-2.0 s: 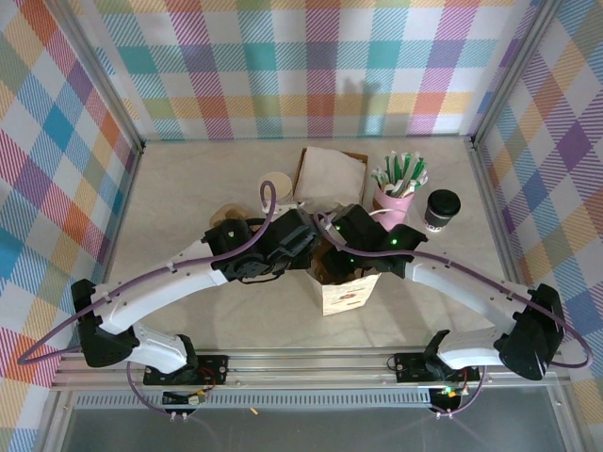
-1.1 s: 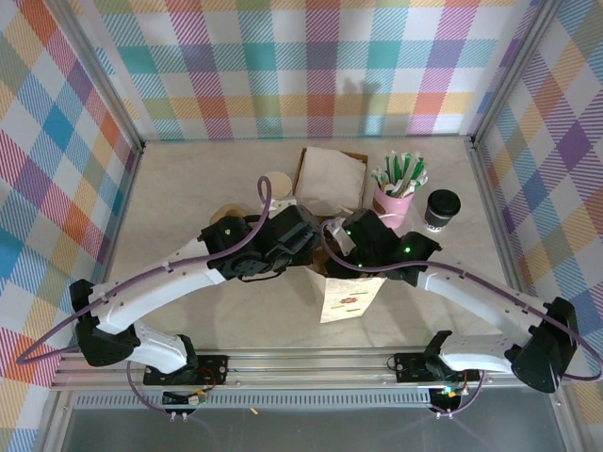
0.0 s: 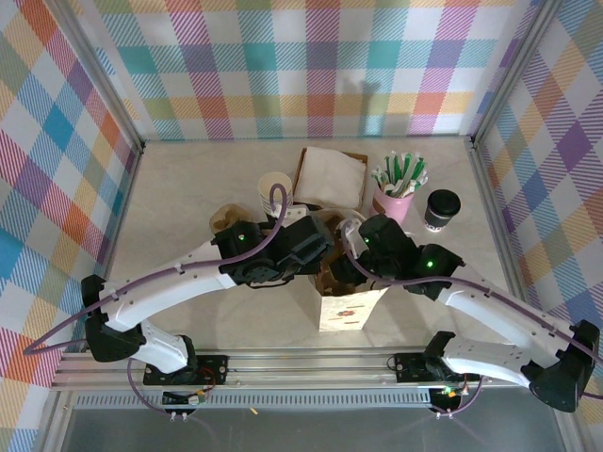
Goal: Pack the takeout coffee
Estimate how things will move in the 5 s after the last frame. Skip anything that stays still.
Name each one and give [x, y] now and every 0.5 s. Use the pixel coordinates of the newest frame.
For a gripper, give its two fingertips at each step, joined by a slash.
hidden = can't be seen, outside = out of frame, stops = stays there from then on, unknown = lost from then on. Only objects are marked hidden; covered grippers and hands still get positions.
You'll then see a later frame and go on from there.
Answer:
brown pulp cup carrier: [336, 255] [336, 239] [336, 239] [335, 243] [335, 252] [339, 257] [340, 258] [338, 259] [332, 258] stops
robot's right gripper: [332, 265]/[340, 259] [339, 244]/[348, 240] [342, 240]/[351, 237] [338, 249]/[347, 245] [334, 257]/[343, 252] [338, 263]/[347, 258] [340, 268]/[350, 264] [339, 270]/[350, 266] [332, 259]/[344, 257] [326, 263]/[339, 260] [328, 269]/[342, 265]

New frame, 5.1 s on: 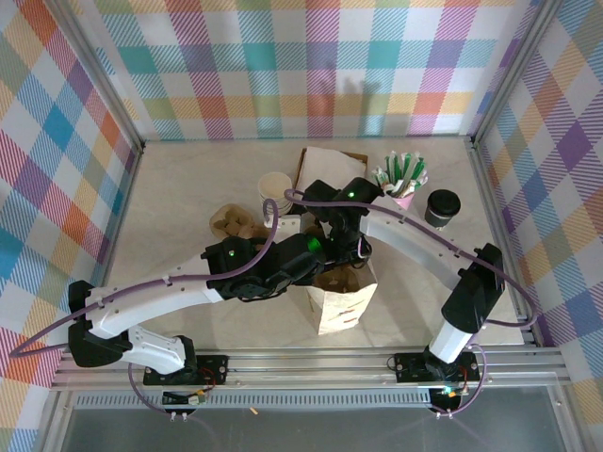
brown pulp cup carrier: [331, 262] [332, 264] [333, 265] [333, 268] [331, 276] stops
robot's left gripper: [301, 260]/[304, 260] [300, 261]/[303, 261] [300, 261]/[303, 261] [300, 262]/[303, 262] [300, 262]/[303, 262] [295, 261]/[298, 261] [286, 258]/[302, 259] [295, 254]/[303, 254] [301, 253]/[308, 252] [296, 252]/[304, 250] [293, 252]/[293, 252]
robot's right gripper: [327, 270]/[344, 266] [322, 271]/[346, 264] [320, 267]/[348, 258] [323, 263]/[343, 256] [323, 273]/[340, 268] [318, 252]/[336, 247] [321, 226]/[345, 219] [375, 167]/[417, 169] [423, 184]/[451, 193] [423, 198]/[449, 209] [427, 202]/[453, 211]

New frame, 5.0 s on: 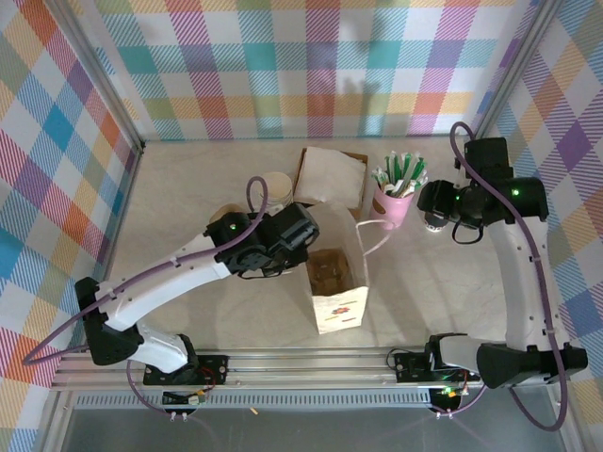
white paper bag: [335, 266] [319, 262] [309, 260] [302, 259] [299, 258] stops
brown pulp cup carrier: [330, 278] [317, 274] [309, 272] [304, 271] stops
black lidded coffee cup: [441, 210] [441, 210] [441, 210] [441, 210] [441, 210] [441, 210] [440, 210] [438, 210] [438, 214] [441, 226] [424, 251]
robot's left gripper: [293, 252]/[293, 252] [271, 246]/[277, 245] [259, 260]/[272, 257] [270, 235]/[285, 232] [273, 224]/[288, 222] [271, 221]/[286, 219] [269, 214]/[285, 212] [269, 214]/[284, 212] [269, 214]/[285, 212] [266, 212]/[282, 210] [266, 206]/[281, 204]
robot's right gripper: [427, 202]/[453, 211] [437, 195]/[462, 207] [456, 199]/[477, 216] [440, 184]/[467, 197] [442, 181]/[467, 190] [438, 185]/[462, 193] [429, 192]/[454, 198] [430, 197]/[458, 202] [430, 199]/[453, 202] [434, 211]/[456, 216] [417, 236]/[440, 241]

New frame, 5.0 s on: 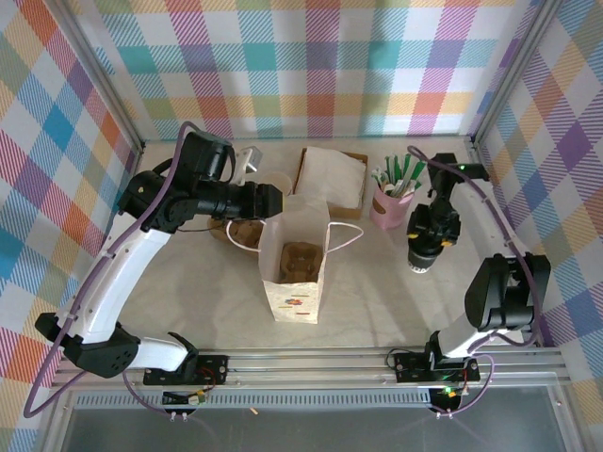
black lidded coffee cup: [424, 251] [398, 261] [383, 263] stops
robot's left gripper: [266, 206]/[281, 204] [266, 204]/[281, 203] [262, 202]/[278, 200] [261, 201]/[277, 199] [248, 192]/[267, 194] [233, 204]/[254, 207] [230, 208]/[252, 211] [229, 207]/[251, 210] stops
robot's right gripper: [416, 236]/[439, 242] [392, 247]/[414, 256] [375, 247]/[397, 260] [375, 245]/[407, 266] [379, 245]/[412, 245] [373, 256]/[402, 246] [374, 254]/[402, 248] [372, 259]/[402, 255] stops

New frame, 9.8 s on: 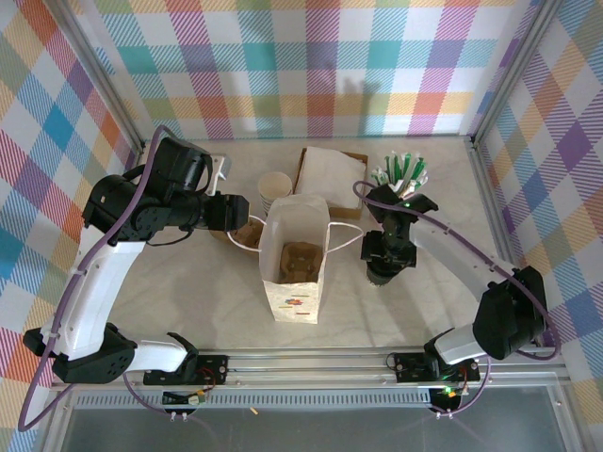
black lidded coffee cup: [382, 266] [382, 266] [385, 258] [388, 245] [389, 231] [378, 215] [368, 199] [348, 194] [321, 204] [304, 222] [301, 235]
robot's left gripper: [220, 210]/[242, 212] [220, 210]/[242, 212] [219, 207]/[242, 208] [226, 198]/[246, 198] [242, 209]/[257, 211] [250, 219]/[264, 222] [249, 228]/[265, 230] [258, 232]/[266, 233] [260, 233]/[269, 234] [262, 236]/[265, 235] [264, 243]/[267, 242]
robot's right gripper: [371, 259]/[399, 263] [371, 261]/[401, 263] [374, 261]/[398, 263] [382, 247]/[407, 250] [382, 217]/[409, 225] [377, 195]/[403, 206] [368, 179]/[394, 191] [353, 176]/[377, 188] [322, 189]/[347, 200] [297, 208]/[324, 218] [293, 217]/[320, 222]

